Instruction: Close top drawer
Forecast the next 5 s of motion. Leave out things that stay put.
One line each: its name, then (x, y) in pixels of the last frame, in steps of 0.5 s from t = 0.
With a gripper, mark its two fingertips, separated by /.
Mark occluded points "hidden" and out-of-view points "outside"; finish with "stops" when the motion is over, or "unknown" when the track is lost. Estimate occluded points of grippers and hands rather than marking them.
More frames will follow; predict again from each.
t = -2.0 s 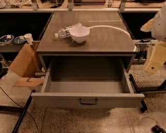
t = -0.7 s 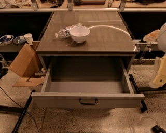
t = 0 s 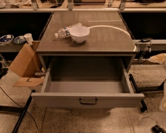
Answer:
robot gripper with yellow fingers: (162, 110)/(161, 106) outside outside (159, 132)/(160, 130) (155, 132)/(157, 131) (153, 130)/(154, 127) (150, 121)/(148, 118) (144, 117)/(143, 114) (140, 114)/(139, 111) (138, 111)/(137, 108) (135, 107)/(134, 105)

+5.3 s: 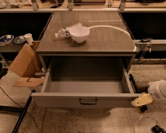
grey drawer with black handle: (87, 84) (87, 83) (87, 81) (87, 79) (87, 77) stops
robot gripper with yellow fingers: (133, 105)/(132, 103) (132, 101)/(131, 99) (131, 96)/(130, 94) (129, 92)/(128, 89) (127, 87)/(126, 85) (125, 83)/(124, 81) (130, 83)/(129, 81) (134, 88)/(133, 85) (134, 91)/(133, 89) (133, 95)/(132, 93) (131, 96)/(130, 94)

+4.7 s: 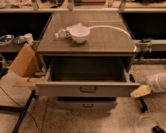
grey drawer with black handle: (87, 77) (87, 77) (87, 76) (87, 75) (87, 73) (87, 72) (87, 70) (87, 69) (87, 68) stops
robot gripper with yellow fingers: (132, 96)/(131, 94) (130, 96)/(129, 93) (129, 93)/(128, 91) (128, 89)/(127, 87) (125, 86)/(124, 84) (122, 82)/(122, 80) (120, 79)/(119, 77) (119, 76)/(118, 74) (119, 74)/(118, 72) (119, 72)/(118, 70) (119, 71)/(119, 69)

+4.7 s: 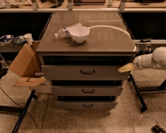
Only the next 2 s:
robot gripper with yellow fingers: (119, 72)/(118, 70) (120, 71)/(119, 69) (120, 71)/(120, 69) (121, 70)/(120, 68) (122, 70)/(121, 68)

